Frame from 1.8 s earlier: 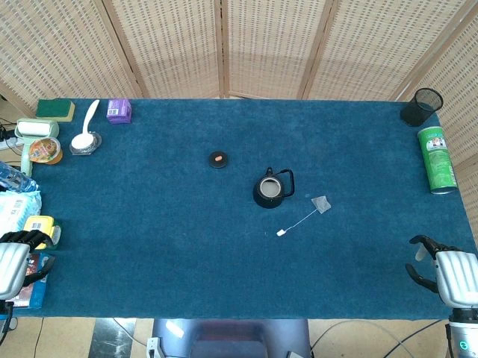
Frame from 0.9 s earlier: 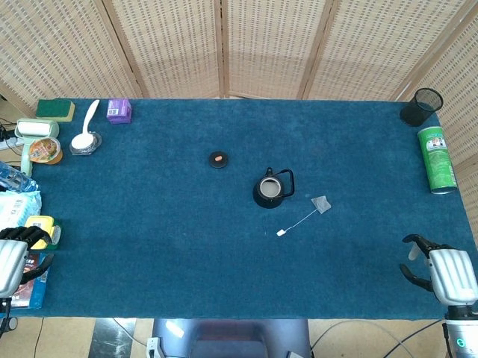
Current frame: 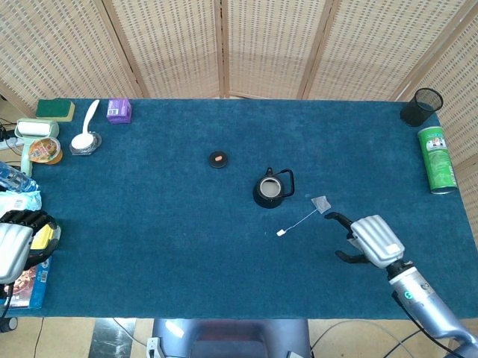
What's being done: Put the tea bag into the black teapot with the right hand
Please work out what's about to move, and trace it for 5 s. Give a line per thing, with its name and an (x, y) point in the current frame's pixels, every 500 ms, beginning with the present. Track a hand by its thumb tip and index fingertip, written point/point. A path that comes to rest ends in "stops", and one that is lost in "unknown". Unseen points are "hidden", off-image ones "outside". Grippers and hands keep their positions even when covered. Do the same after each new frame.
left robot hand: (57, 240)/(55, 227) (61, 235)/(61, 225) (64, 234)/(63, 222) (63, 234)/(62, 223) (60, 236)/(59, 223) (57, 237)/(56, 225) (53, 238)/(53, 226) (51, 239)/(50, 226) (50, 239)/(48, 227) stops
right robot hand: (337, 252)/(326, 216) (304, 244)/(294, 221) (291, 236)/(284, 222) (289, 235)/(283, 222) (288, 236)/(283, 225) (286, 236)/(281, 227) (284, 237)/(280, 228) (283, 237)/(280, 229) stops

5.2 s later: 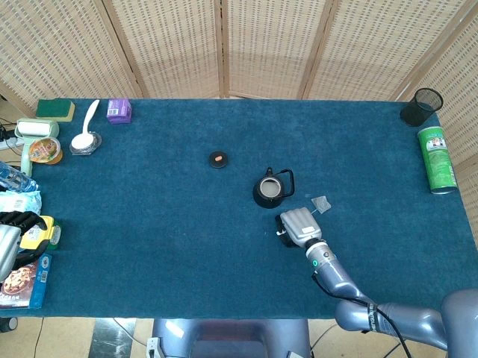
tea bag with string and tag: (320, 206) (320, 206) (319, 206) (313, 207) (290, 214) (285, 206) (259, 198) (270, 198) (263, 201) (263, 196) (264, 190)
left robot hand: (47, 241)/(46, 228) (47, 241)/(46, 228) (49, 242)/(48, 230) (57, 247)/(56, 235) (62, 257)/(61, 244) (61, 261)/(61, 249) (55, 263)/(54, 250) (53, 264)/(52, 251) stops
right robot hand: (281, 235)/(279, 231) (281, 234)/(279, 230) (287, 229)/(285, 224) (299, 211)/(299, 206) (298, 200)/(298, 195) (289, 190)/(289, 185) (275, 177)/(274, 172) (269, 181)/(268, 176) (266, 179)/(266, 173) (268, 170)/(267, 165) (271, 164)/(271, 159)

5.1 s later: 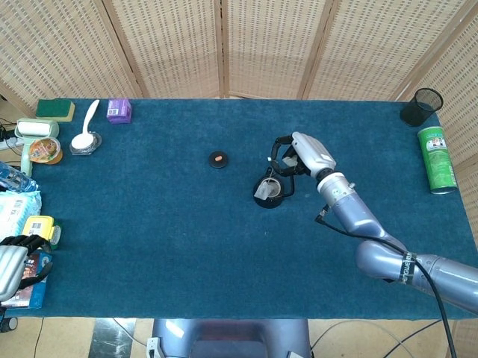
left robot hand: (51, 263)/(50, 251) (53, 262)/(52, 250) (52, 264)/(51, 252) (51, 266)/(50, 254) (49, 267)/(49, 256) (49, 267)/(49, 257) (49, 267)/(49, 257) (50, 267)/(50, 257) (51, 267)/(50, 256) (48, 266)/(47, 255) (40, 262)/(39, 248)
right robot hand: (272, 163)/(272, 157) (274, 167)/(274, 162) (268, 190)/(268, 184) (263, 212)/(258, 193) (267, 216)/(255, 182) (274, 212)/(260, 186) (278, 212)/(264, 188) (280, 212)/(267, 189) (281, 212)/(268, 190) (281, 207)/(267, 181) (299, 205)/(286, 174)

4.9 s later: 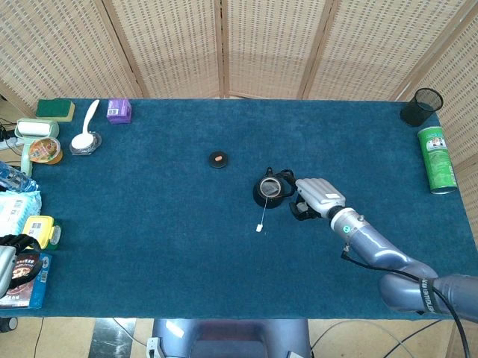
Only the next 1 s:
left robot hand: (41, 263)/(40, 250) (37, 258)/(35, 241) (36, 270)/(32, 234)
right robot hand: (291, 204)/(278, 175) (329, 206)/(320, 170) (367, 225)/(367, 184)

